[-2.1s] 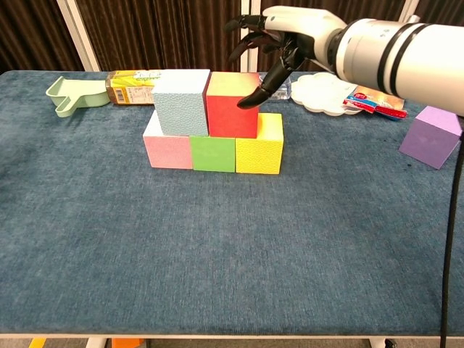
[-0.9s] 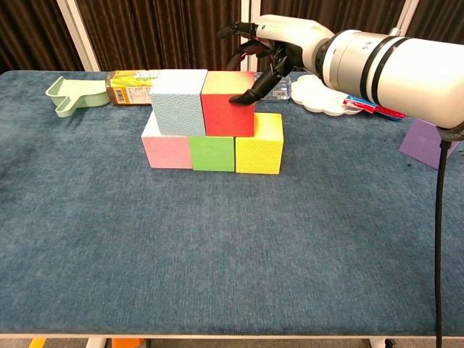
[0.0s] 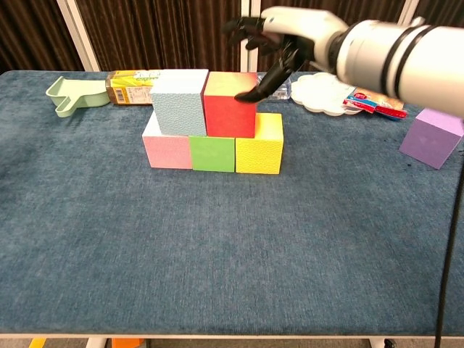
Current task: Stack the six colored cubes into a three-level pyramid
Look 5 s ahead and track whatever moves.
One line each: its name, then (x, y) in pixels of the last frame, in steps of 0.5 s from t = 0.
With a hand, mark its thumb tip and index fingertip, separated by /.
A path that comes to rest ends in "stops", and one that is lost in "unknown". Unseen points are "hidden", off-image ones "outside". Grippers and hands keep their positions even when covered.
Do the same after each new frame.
left robot hand: outside outside (90, 97)/(126, 24) (120, 99)/(157, 28) (133, 101)/(170, 31) (140, 103)/(179, 34) (144, 106)/(184, 37) (126, 100)/(165, 29) (52, 86)/(78, 9) outside outside
right robot hand: (236, 97)/(223, 30) (282, 90)/(263, 31) (300, 95)/(279, 43) (282, 113)/(262, 64) (274, 119)/(253, 70) (270, 122)/(249, 70) (273, 123)/(251, 71) (293, 102)/(269, 50) (346, 71)/(321, 29) outside (461, 144)/(397, 88)

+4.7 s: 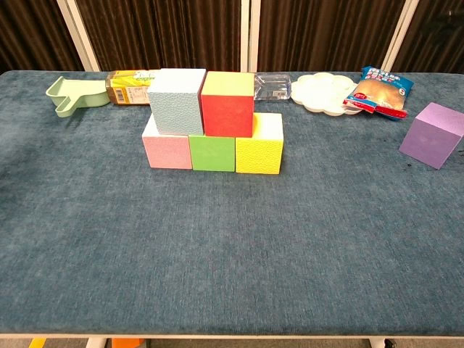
purple cube: (434, 136) (434, 136) (418, 132) (375, 134) (350, 141) (350, 141) (348, 76) (269, 27) (211, 39) (201, 57) (204, 57)
right robot hand: outside (461, 144)/(397, 88) (433, 140)/(388, 105) (392, 143)/(345, 97) (372, 156)/(314, 97) (382, 153)/(314, 109) (372, 83)/(328, 40) (291, 30)/(248, 0) (230, 43)/(190, 4) (223, 61)/(189, 18) (226, 58)/(193, 12)

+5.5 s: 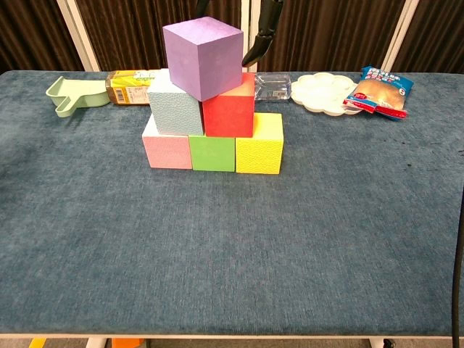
purple cube: (204, 57) (204, 57) (202, 39) (200, 41) (190, 52) (194, 54) (193, 54) (197, 51) (199, 38) (192, 52) (193, 51)
right robot hand: (243, 65)/(198, 16) (224, 65)/(183, 22) (217, 40)/(187, 2) (207, 45)/(187, 4) (194, 57)/(188, 16) (210, 55)/(183, 6) (218, 57)/(177, 9) (212, 54)/(185, 14) (208, 42)/(191, 3) (199, 55)/(193, 16) (200, 54)/(196, 14)

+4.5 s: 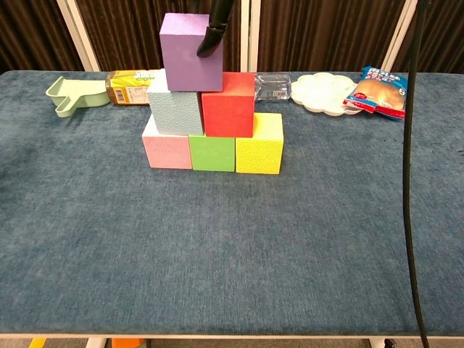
left robot hand: outside outside outside outside outside outside outside outside (0, 142)/(31, 80) (29, 159)/(66, 101) (69, 168)/(108, 111)
right robot hand: (199, 55)/(193, 16) (200, 54)/(195, 14) (202, 57)/(196, 16) (208, 58)/(195, 17) (206, 55)/(200, 14) (205, 57)/(202, 15) (203, 61)/(201, 17) (207, 55)/(201, 8) (258, 43)/(244, 5) (314, 61)/(291, 34) (313, 100)/(287, 66)

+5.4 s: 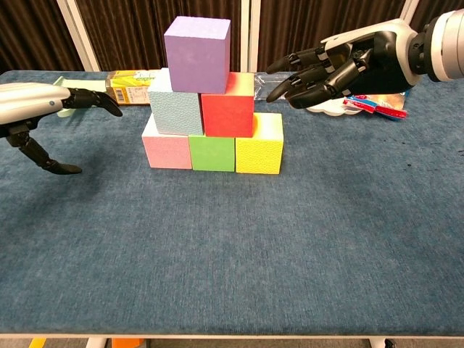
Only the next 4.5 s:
left robot hand: (80, 170)/(121, 115) (87, 171)/(128, 117) (103, 172)/(144, 118) (111, 172)/(151, 119) (118, 173)/(156, 121) (121, 174)/(158, 124) (122, 174)/(159, 124) (118, 173)/(158, 122) (83, 161)/(121, 104) outside
right robot hand: (289, 102)/(266, 71) (286, 102)/(265, 71) (280, 103)/(259, 73) (275, 104)/(255, 74) (271, 104)/(252, 74) (270, 106)/(252, 74) (270, 108)/(252, 75) (279, 107)/(260, 74) (321, 77)/(296, 41) outside

